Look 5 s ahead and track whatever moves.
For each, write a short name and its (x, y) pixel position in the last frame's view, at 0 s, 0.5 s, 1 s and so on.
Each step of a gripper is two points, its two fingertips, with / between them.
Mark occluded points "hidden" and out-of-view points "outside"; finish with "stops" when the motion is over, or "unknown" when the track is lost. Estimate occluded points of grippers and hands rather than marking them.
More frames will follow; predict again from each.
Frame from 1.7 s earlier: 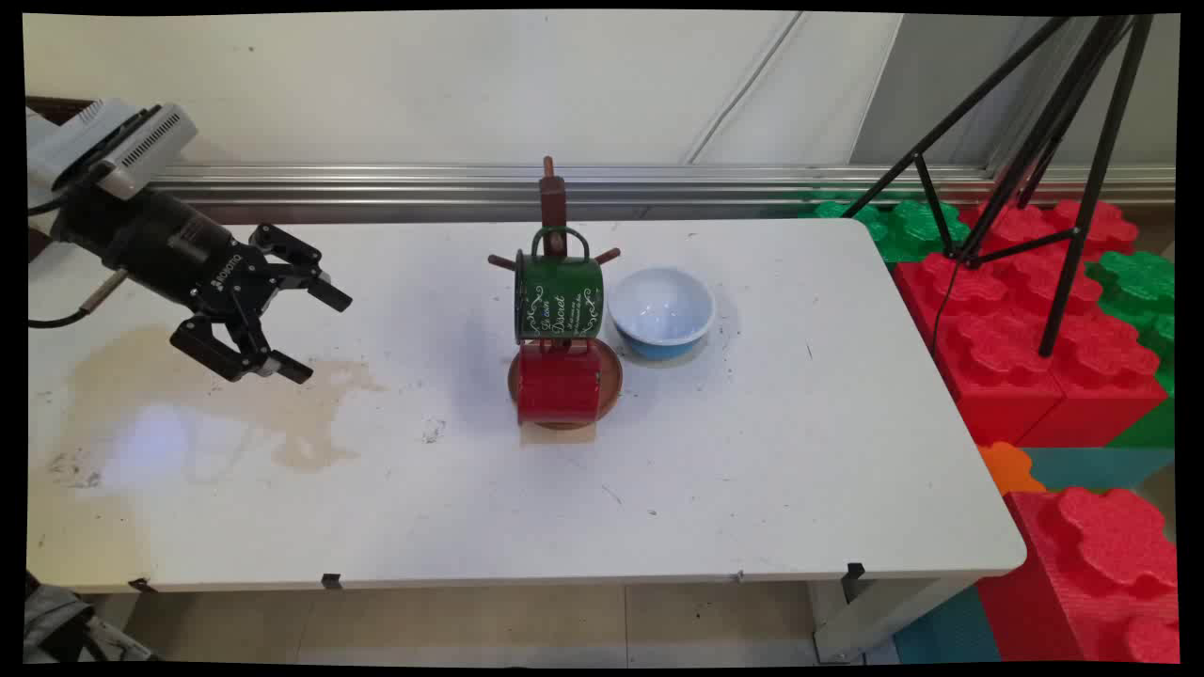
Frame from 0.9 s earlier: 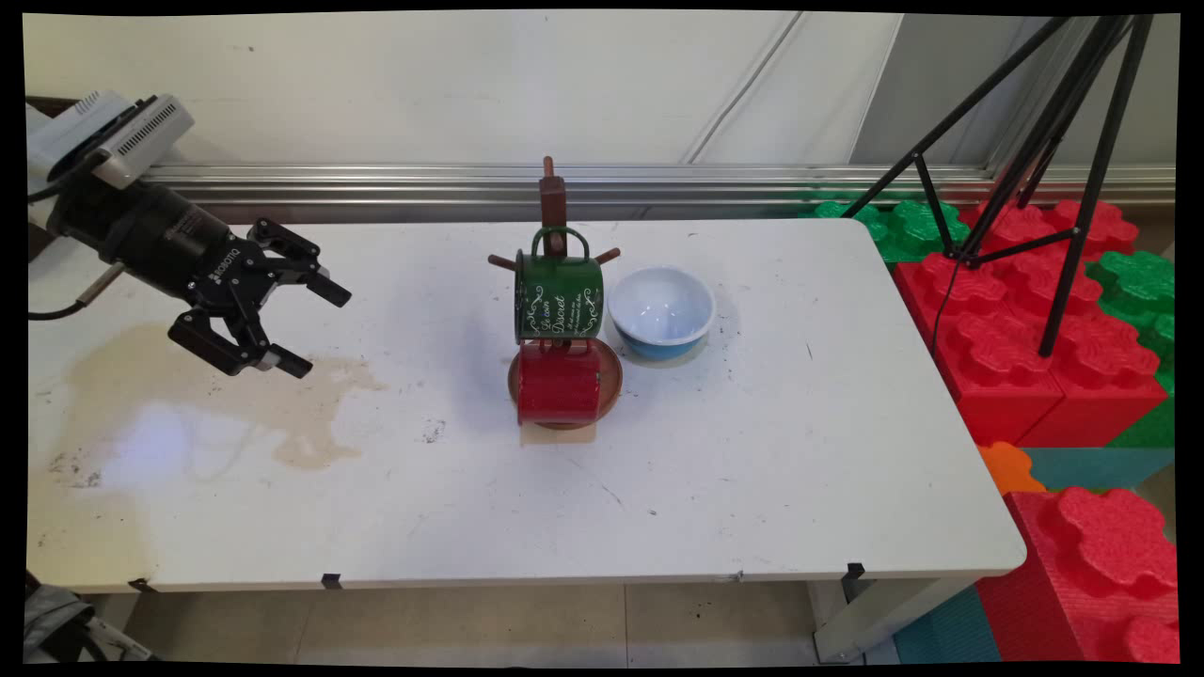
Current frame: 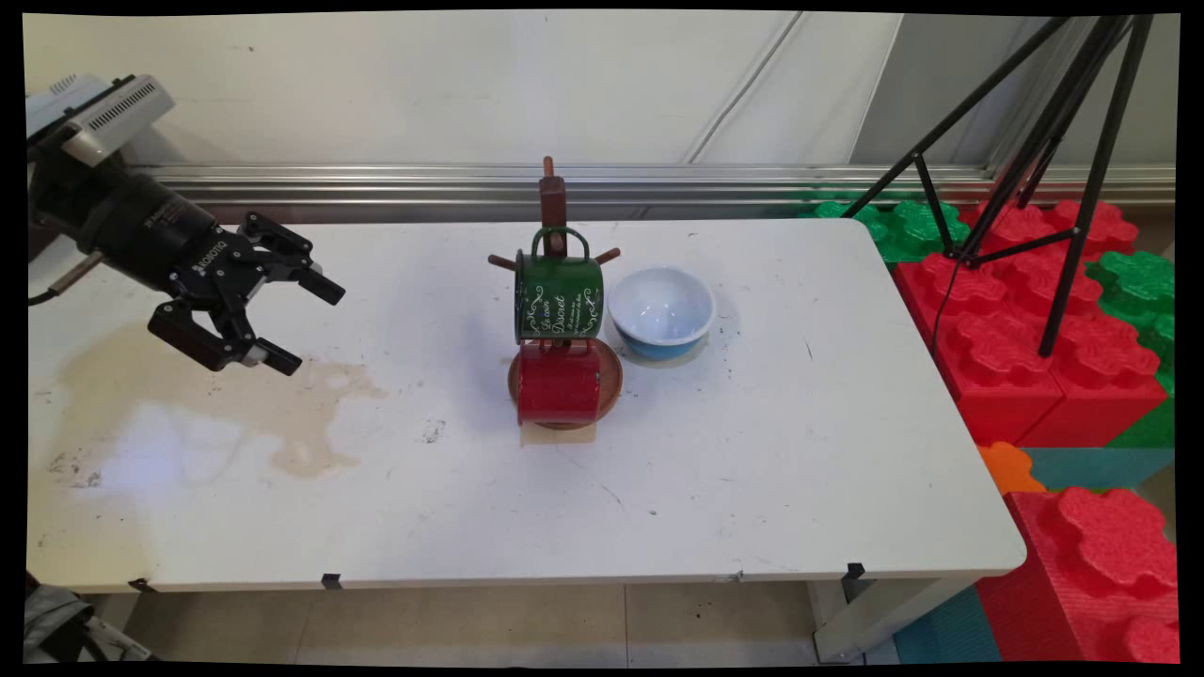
black robot gripper: (339, 297)/(295, 367) (342, 302)/(299, 370) (372, 317)/(338, 382) (403, 332)/(379, 395) (431, 346)/(415, 407) (456, 359)/(445, 419) (481, 373)/(475, 431) (498, 374)/(495, 430) (512, 370)/(510, 423) (525, 366)/(526, 417) (530, 357)/(538, 406)

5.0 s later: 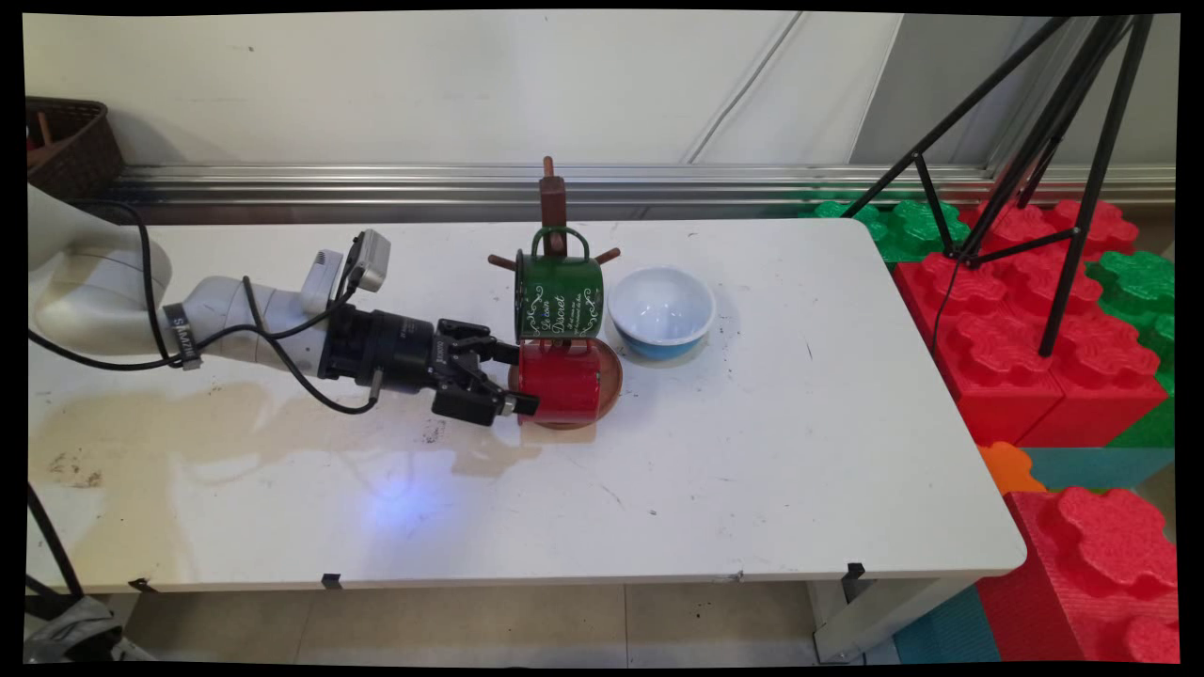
red mug: (559, 382) (559, 382) (559, 377) (558, 372) (555, 366) (549, 370) (538, 384) (522, 396) (492, 397) (453, 388) (410, 378)
black robot gripper: (530, 357)/(538, 406) (534, 356)/(543, 403) (543, 367)/(549, 391) (548, 375)/(551, 382) (543, 373)/(545, 381) (536, 379)/(537, 387) (522, 393)/(523, 402) (504, 406)/(503, 416) (471, 410)/(469, 420) (429, 402)/(427, 411) (384, 394)/(380, 403)

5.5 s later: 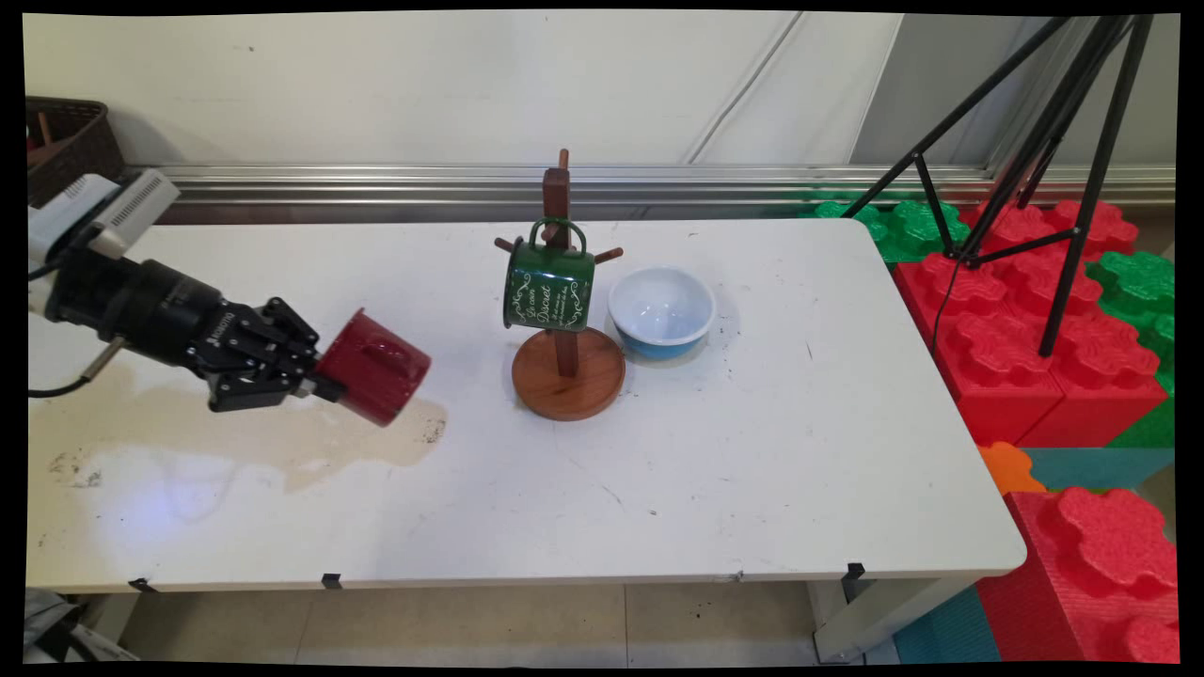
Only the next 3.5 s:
red mug: (374, 369) (330, 373) (293, 383) (282, 393) (289, 399) (296, 402) (303, 404) (308, 406)
black robot gripper: (344, 387)/(340, 395) (299, 392)/(294, 399) (262, 404)/(256, 411) (252, 413)/(246, 421) (259, 416)/(253, 428) (272, 402)/(263, 437) (285, 387)/(273, 446) (295, 376)/(280, 453)

